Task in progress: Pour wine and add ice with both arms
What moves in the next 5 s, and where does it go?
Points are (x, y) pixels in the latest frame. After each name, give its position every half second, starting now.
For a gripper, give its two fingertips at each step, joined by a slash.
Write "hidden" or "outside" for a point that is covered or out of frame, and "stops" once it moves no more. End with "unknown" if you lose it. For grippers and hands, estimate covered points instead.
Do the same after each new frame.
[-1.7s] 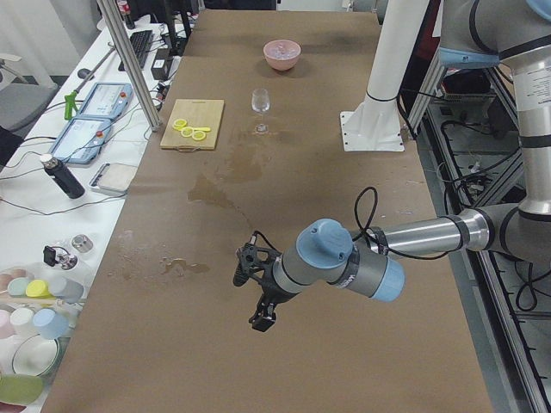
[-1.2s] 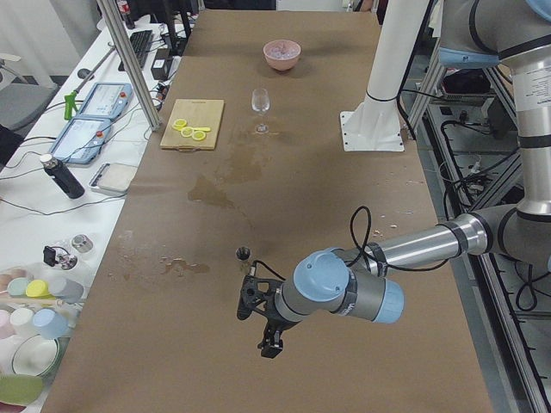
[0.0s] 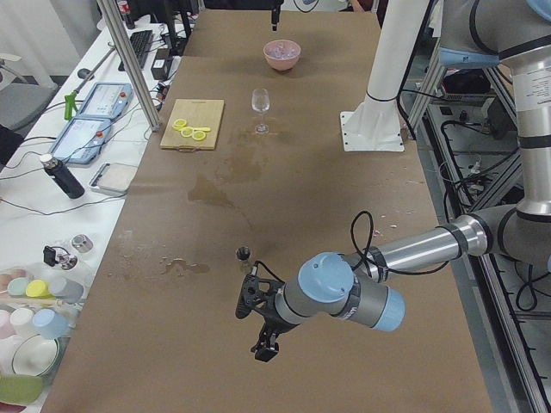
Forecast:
robot's left gripper: (255, 350)/(262, 314) (257, 360)/(265, 323) (269, 386)/(277, 348) (259, 366)/(270, 331) (263, 343)/(277, 310) (269, 348)/(284, 317) (270, 344)/(285, 313) (269, 337)/(281, 306) (259, 333)/(271, 303) (252, 329)/(265, 300) (256, 302)/(273, 280)
robot's right gripper: (274, 33)/(277, 25) (275, 44)/(278, 37) (276, 50)/(279, 43) (277, 54)/(280, 46) (279, 58)/(281, 51) (280, 60)/(282, 54) (281, 60)/(282, 56) (279, 58)/(281, 54) (278, 56)/(280, 52) (279, 59)/(281, 55) (280, 60)/(282, 56)

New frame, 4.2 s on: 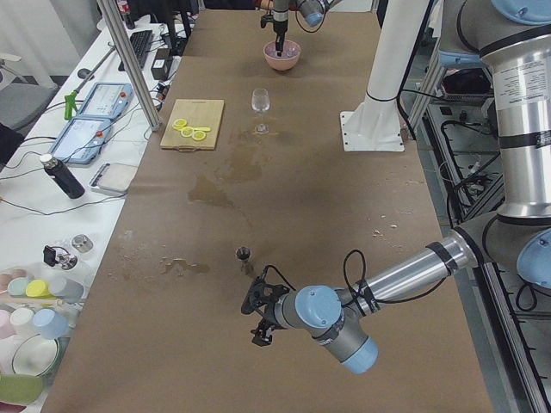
robot's left gripper: (254, 332)/(266, 302) (252, 318)/(267, 292) (259, 295)/(278, 274) (259, 289)/(279, 269) (251, 289)/(270, 271) (253, 286)/(273, 268) (251, 278)/(271, 261) (244, 277)/(264, 260) (243, 274)/(262, 257) (238, 269)/(257, 253) (239, 273)/(258, 257)

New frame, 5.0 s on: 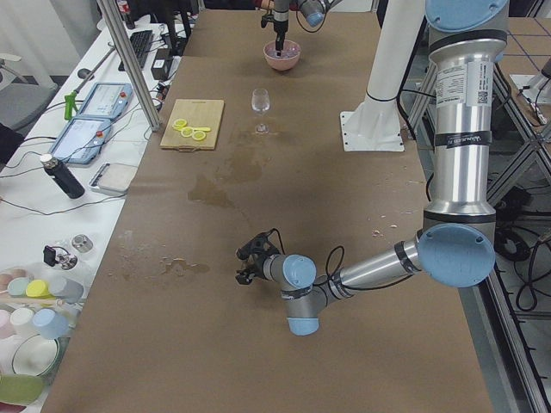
clear ice cube: (277, 53) (277, 53) (277, 53) (277, 53) (277, 54) (277, 53) (276, 52) (276, 46) (275, 43) stops
robot's left gripper: (239, 272)/(258, 256) (239, 272)/(258, 255) (240, 273)/(258, 257) (240, 272)/(258, 256) (235, 270)/(253, 253) (235, 272)/(252, 255) (235, 270)/(251, 254) (236, 269)/(250, 255) (237, 269)/(250, 257) stops
robot's right gripper: (278, 57)/(280, 51) (277, 56)/(279, 51) (277, 57)/(279, 52) (277, 57)/(279, 53) (277, 57)/(278, 55) (276, 57)/(277, 55) (275, 54)/(276, 52) (276, 49)/(277, 47) (275, 45)/(275, 43) (273, 41)/(273, 39) (273, 41)/(273, 38)

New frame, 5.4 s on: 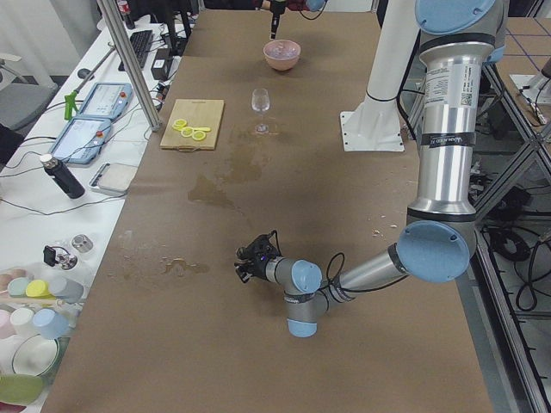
steel jigger: (244, 259) (243, 259) (242, 258) (240, 252) (237, 246) (232, 234) (222, 210) (211, 187) (212, 167) (213, 147) (215, 128)
robot's left gripper: (235, 266)/(245, 257) (236, 264)/(243, 257) (237, 263)/(242, 258) (238, 262)/(242, 258) (236, 257)/(240, 253) (231, 242)/(235, 238) (222, 221)/(226, 216) (211, 193)/(215, 188) (205, 162)/(208, 157) (210, 143)/(213, 139) (216, 131)/(220, 128)

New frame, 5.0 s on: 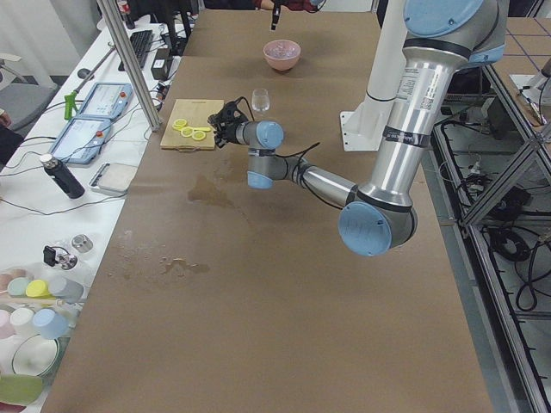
steel jigger: (214, 129) (223, 118) (231, 106) (239, 99) (246, 99) stops
robot's left gripper: (215, 133)/(219, 129) (223, 116)/(227, 113) (230, 107)/(234, 105) (233, 103)/(237, 102) (240, 103)/(244, 102) (247, 102)/(251, 102) (246, 96)/(250, 97) (243, 98)/(247, 100) stops

